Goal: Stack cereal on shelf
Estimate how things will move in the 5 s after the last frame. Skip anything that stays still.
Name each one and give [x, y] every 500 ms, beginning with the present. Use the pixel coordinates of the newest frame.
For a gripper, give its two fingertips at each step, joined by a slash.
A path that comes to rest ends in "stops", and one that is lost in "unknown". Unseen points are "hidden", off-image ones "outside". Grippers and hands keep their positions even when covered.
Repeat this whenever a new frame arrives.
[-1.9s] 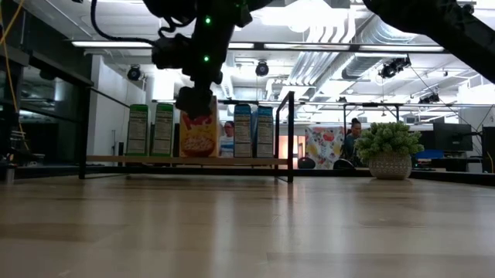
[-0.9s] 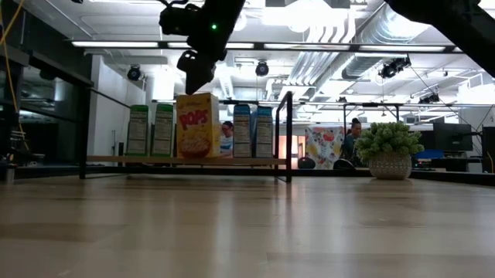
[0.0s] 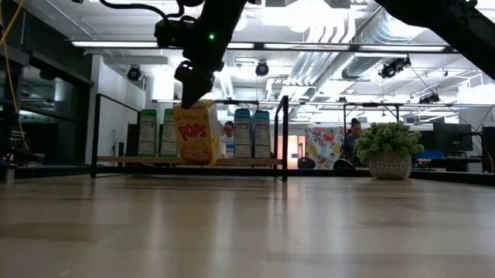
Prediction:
robot's right gripper: [187, 109]/[193, 95] [188, 109]/[194, 95] [194, 105]/[202, 92] [201, 109]/[209, 96] [198, 96]/[206, 85] [234, 70]/[243, 64] [261, 73]/[272, 67] [275, 76]/[285, 68] [320, 81]/[331, 75] [327, 61]/[338, 73] [298, 98]/[305, 105]

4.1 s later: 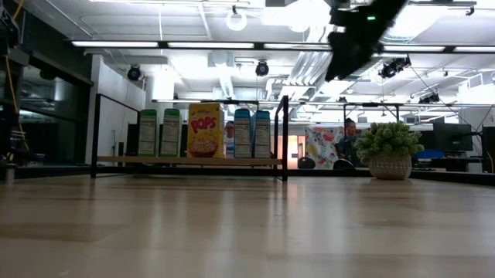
robot's left gripper: outside outside outside outside outside outside [130, 51]/[138, 50] [109, 81]/[123, 76] [97, 98]/[113, 95] [103, 100]/[118, 95] [108, 100]/[121, 95]
robot's right gripper: [324, 81]/[336, 80] [323, 64]/[334, 78] [293, 101]/[300, 107] [280, 111]/[286, 115] [277, 109]/[282, 115] [277, 107]/[281, 115] [278, 110]/[282, 117] stops

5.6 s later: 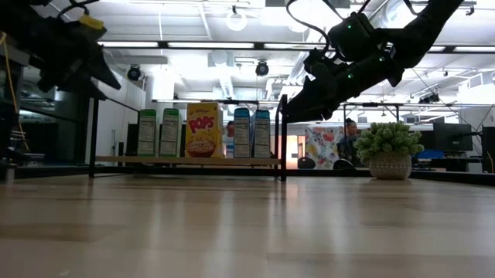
yellow Pops cereal box: [203, 130] [203, 130] [203, 130] [205, 130] [209, 130] [216, 128] [223, 127] [221, 125] [217, 123] stops
wooden shelf with black frame: [190, 142] [190, 142] [190, 142] [192, 142] [196, 142] [203, 141] [209, 140] [207, 139] [203, 138] stops
green carton: [170, 133] [170, 133] [170, 133] [171, 133] [173, 132] [177, 131] [181, 130] [178, 128] [173, 127] stops
blue carton: [241, 133] [241, 133] [241, 133] [242, 133] [247, 133] [254, 132] [262, 131] [263, 129] stops
blue carton: [262, 134] [262, 134] [262, 134] [262, 134] [266, 134] [274, 133] [282, 132] [284, 130] stops
robot's left gripper: [108, 99]/[120, 89] [87, 107]/[105, 103] [95, 104]/[112, 104] [99, 105]/[115, 105] [102, 111]/[118, 109] [108, 115]/[122, 111] [105, 121]/[118, 114] [103, 123]/[114, 114] [104, 121]/[115, 112] [104, 105]/[118, 100] [104, 99]/[119, 93]
robot's right gripper: [280, 113]/[284, 121] [280, 113]/[284, 121] [280, 113]/[284, 121] [277, 108]/[283, 118] [278, 109]/[283, 118] [280, 112]/[284, 121] [282, 112]/[284, 123] [285, 110]/[283, 122] [288, 105]/[284, 120] stops

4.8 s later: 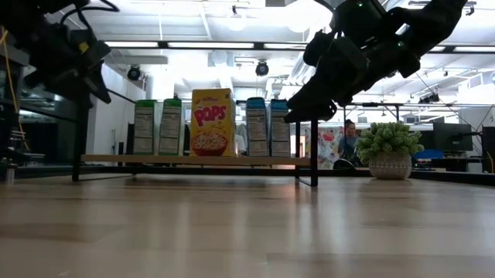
robot's left gripper: [94, 106]/[110, 102] [114, 91]/[126, 84] [110, 91]/[123, 84] [105, 88]/[120, 83] [122, 66]/[135, 60] [122, 65]/[135, 60] [122, 65]/[135, 60] [130, 59]/[143, 51] [162, 45]/[171, 37] [175, 62]/[183, 49] [183, 31]/[183, 9]
robot's right gripper: [287, 106]/[284, 120] [287, 106]/[284, 120] [287, 105]/[284, 120] [287, 105]/[284, 120] [290, 105]/[286, 120] [307, 96]/[305, 110] [337, 90]/[335, 103] [304, 29]/[311, 42] [243, 75]/[247, 80] [226, 90]/[229, 99] [213, 107]/[222, 116]

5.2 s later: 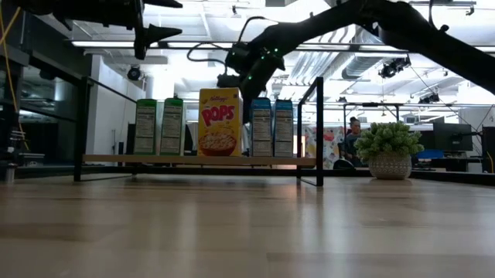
robot's left gripper: [183, 31]/[183, 8] [183, 31]/[183, 8] [183, 32]/[183, 8] [183, 31]/[183, 8] [183, 31]/[183, 8] [183, 31]/[183, 8] [183, 31]/[183, 8] [183, 31]/[183, 8] [183, 31]/[183, 9] [182, 34]/[184, 15] [181, 35]/[184, 18]
robot's right gripper: [217, 123]/[226, 131] [218, 133]/[227, 140] [221, 140]/[229, 145] [223, 142]/[227, 145] [226, 151]/[227, 151] [225, 140]/[225, 140] [223, 109]/[223, 109] [221, 100]/[221, 100] [223, 90]/[223, 90] [232, 89]/[232, 89] [224, 92]/[224, 92]

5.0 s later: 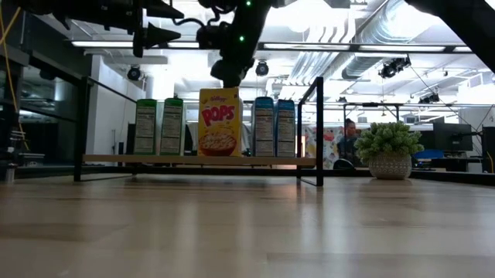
robot's right gripper: [224, 92]/[224, 92] [222, 95]/[222, 95] [221, 98]/[221, 98] [220, 99]/[221, 98] [216, 100]/[219, 97] [222, 88]/[225, 90] [227, 112]/[230, 116] [226, 134]/[229, 137] [227, 144]/[230, 147] [228, 144]/[228, 144] [231, 114]/[231, 114]

